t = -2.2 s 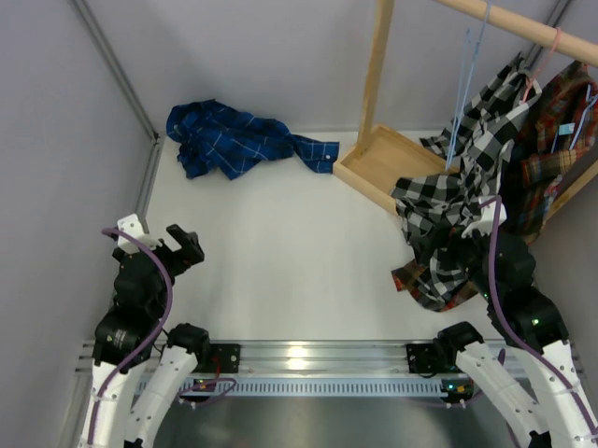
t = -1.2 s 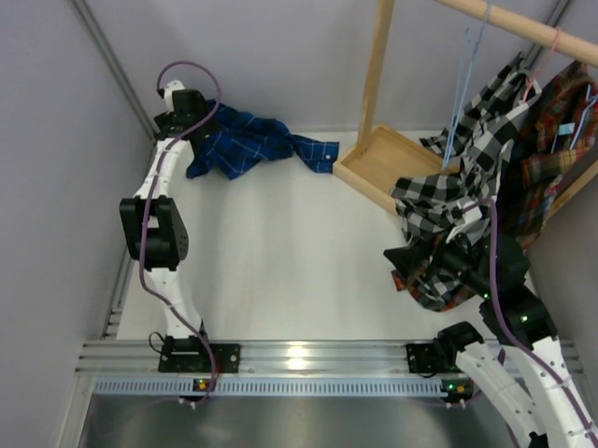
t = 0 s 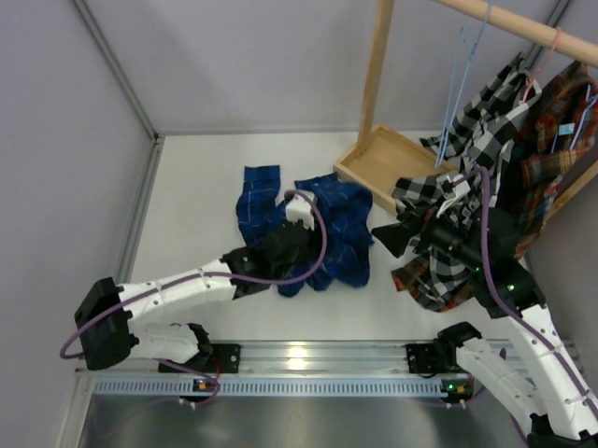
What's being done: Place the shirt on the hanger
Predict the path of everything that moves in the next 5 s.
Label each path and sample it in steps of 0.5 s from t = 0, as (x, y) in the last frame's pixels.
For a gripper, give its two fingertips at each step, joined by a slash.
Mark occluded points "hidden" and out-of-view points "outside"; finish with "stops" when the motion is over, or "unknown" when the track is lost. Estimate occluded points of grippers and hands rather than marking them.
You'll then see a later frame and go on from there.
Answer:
blue plaid shirt: (311, 231) (315, 244) (316, 248) (316, 247) (327, 243) (333, 242) (333, 243) (335, 237) (318, 231) (301, 278) (295, 294)
robot's left gripper: (313, 231)/(328, 235) (281, 246)/(313, 257) (253, 250)/(286, 248) (256, 249)/(290, 250) (298, 217)/(329, 226) (323, 241)/(341, 246) (321, 253)/(331, 255) (313, 231)/(313, 231) (243, 129)/(243, 129) (294, 210)/(294, 210) (281, 197)/(282, 197)
robot's right gripper: (372, 228)/(396, 216) (349, 233)/(374, 221) (322, 236)/(343, 222) (341, 223)/(341, 223) (377, 212)/(377, 211) (383, 211)/(383, 211) (384, 209)/(385, 209) (376, 209)/(376, 208) (400, 184)/(400, 184) (328, 260)/(329, 259) (341, 230)/(362, 218)

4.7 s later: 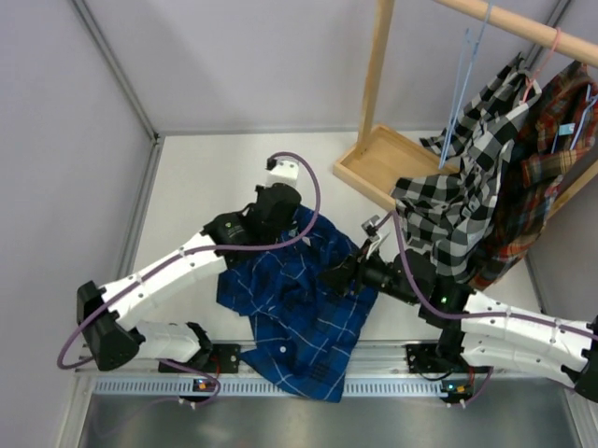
blue plaid shirt: (297, 302) (294, 289) (293, 287) (298, 282) (307, 280) (307, 280) (305, 276) (293, 265) (291, 261) stops
robot's left gripper: (279, 204)/(279, 204) (287, 202)/(287, 202) (293, 206)/(294, 206) (280, 190)/(310, 198) (249, 253)/(282, 252) (245, 277)/(264, 275) (230, 232)/(230, 232) (234, 148)/(234, 148) (195, 148)/(225, 138) (279, 206)/(309, 211) (293, 219)/(307, 221)
robot's right gripper: (317, 273)/(328, 265) (343, 207)/(361, 195) (332, 230)/(342, 217) (344, 207)/(344, 207) (374, 189)/(375, 189) (372, 190)/(372, 189) (372, 197)/(372, 197) (364, 221)/(364, 221) (357, 228)/(357, 228) (354, 204)/(355, 203) (352, 199)/(352, 199)

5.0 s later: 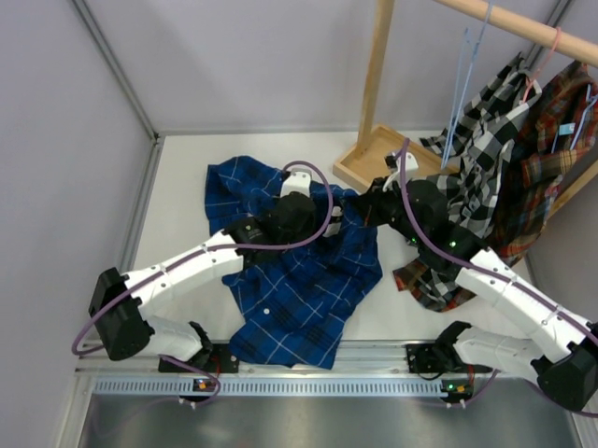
light blue wire hanger: (462, 91) (461, 90) (460, 90) (467, 91) (458, 84) (467, 90) (459, 91) (464, 91) (462, 87) (454, 73) (410, 116)
robot's left gripper: (294, 219)/(306, 221) (299, 222)/(299, 222) (297, 227)/(297, 227) (298, 236)/(298, 236) (300, 245)/(300, 245) (300, 247)/(300, 247) (299, 251)/(299, 251) (297, 252)/(297, 252) (297, 252)/(297, 252) (297, 251)/(297, 251) (292, 237)/(292, 237)
robot's right gripper: (352, 199)/(352, 199) (337, 205)/(359, 199) (366, 158)/(399, 149) (416, 132)/(448, 134) (421, 137)/(449, 138) (450, 123)/(483, 127) (440, 128)/(457, 129) (449, 129)/(450, 129) (456, 125)/(457, 125) (462, 108)/(462, 108) (428, 154)/(428, 153)

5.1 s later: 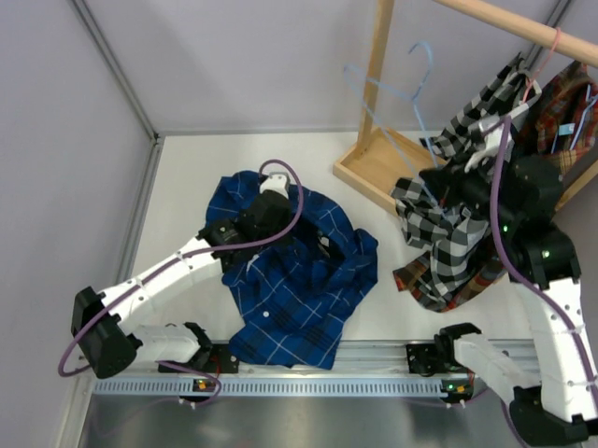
blue plaid shirt: (292, 265) (294, 268) (294, 267) (293, 267) (286, 265) (275, 257) (271, 252) (273, 257) (275, 267) (275, 273) (273, 277)
light blue wire hanger: (404, 122) (374, 200) (366, 227) (346, 223) (314, 209) (294, 196) (299, 196) (304, 203) (311, 222) (312, 235) (310, 243)
robot's left gripper: (290, 230)/(291, 230) (292, 206)/(293, 206) (300, 202)/(300, 202) (312, 213)/(312, 213) (290, 198)/(290, 198) (282, 184)/(282, 184) (264, 173)/(298, 195) (265, 145)/(290, 181) (296, 173)/(303, 213) (297, 199)/(301, 231) (301, 219)/(301, 237)
robot's right gripper: (421, 171)/(421, 171) (400, 253)/(400, 253) (398, 259)/(398, 259) (367, 261)/(367, 261) (336, 243)/(336, 242) (311, 224)/(311, 224) (314, 226)/(314, 226) (317, 228)/(317, 228) (336, 248)/(336, 248) (338, 259)/(338, 258) (339, 265)/(339, 264)

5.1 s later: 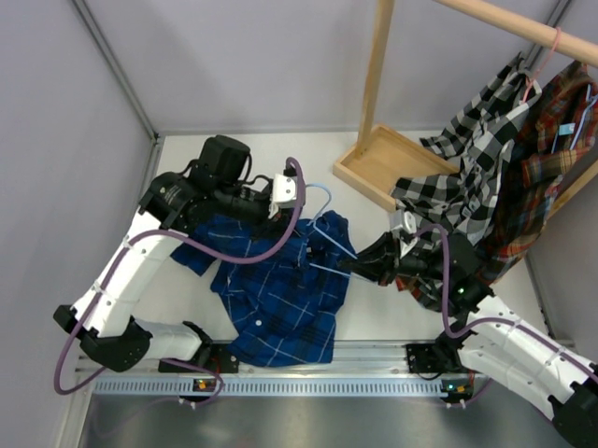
blue plaid shirt: (273, 278) (274, 275) (275, 272) (275, 271) (275, 271) (284, 273) (289, 275) (295, 257) (302, 243) (301, 264) (313, 284)
light blue wire hanger: (309, 245) (301, 227) (293, 205) (288, 198) (285, 197) (281, 214) (293, 212) (305, 187) (316, 166) (325, 205) (337, 235)
robot's left gripper: (300, 232)/(300, 235) (294, 226)/(295, 229) (279, 200)/(281, 202) (282, 204)/(284, 206) (278, 204)/(280, 206) (267, 226)/(269, 229) (276, 230)/(278, 232) (275, 193)/(278, 194) (308, 164)/(310, 165) (316, 213)/(315, 215) (327, 237)/(326, 240)
robot's right gripper: (339, 263)/(339, 263) (343, 260)/(354, 226) (344, 246)/(356, 236) (316, 244)/(323, 240) (320, 237)/(321, 237) (340, 189)/(340, 189) (347, 182)/(347, 182) (331, 206)/(331, 206) (321, 218)/(334, 211) (350, 217)/(364, 191) (322, 232)/(325, 208)

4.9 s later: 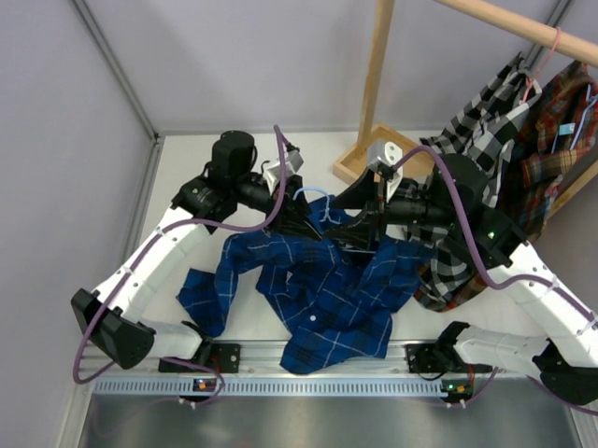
blue plaid shirt: (313, 284) (314, 286) (322, 280) (336, 266) (344, 264) (335, 256) (338, 260) (336, 267) (336, 273) (337, 278) (337, 282)
light blue wire hanger: (335, 234) (346, 239) (360, 231) (384, 206) (389, 203) (388, 205) (383, 206) (376, 214) (370, 221) (363, 226) (360, 231)
robot's left gripper: (325, 236)/(323, 238) (332, 240)/(331, 242) (323, 196)/(332, 226) (237, 204)/(268, 219) (246, 215)/(246, 215) (234, 178)/(236, 177) (265, 145)/(293, 164) (340, 191)/(341, 223) (340, 219)/(340, 220) (335, 221)/(335, 223) (335, 232)/(335, 233)
robot's right gripper: (322, 231)/(326, 206) (317, 216)/(317, 214) (330, 199)/(330, 199) (365, 162)/(365, 161) (369, 158)/(370, 158) (383, 164)/(384, 164) (377, 162)/(378, 162) (365, 178)/(366, 177) (363, 184)/(363, 183) (385, 232)/(398, 210) (378, 256)/(386, 231)

